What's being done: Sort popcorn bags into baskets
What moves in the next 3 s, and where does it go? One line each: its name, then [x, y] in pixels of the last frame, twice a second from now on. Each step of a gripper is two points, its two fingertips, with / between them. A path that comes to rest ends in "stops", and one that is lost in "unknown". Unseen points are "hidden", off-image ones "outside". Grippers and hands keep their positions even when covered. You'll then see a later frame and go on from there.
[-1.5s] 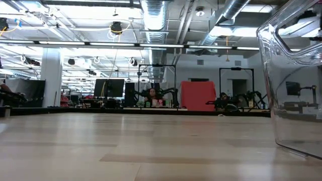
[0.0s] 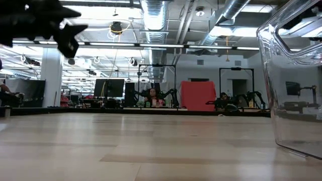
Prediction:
robot's left gripper: [86, 21]/[80, 11] [87, 43]/[82, 34] [88, 52]/[85, 44] [85, 71]/[83, 64] stops
robot's right gripper: outside [268, 32]/[261, 40] [255, 47]/[251, 54] stops

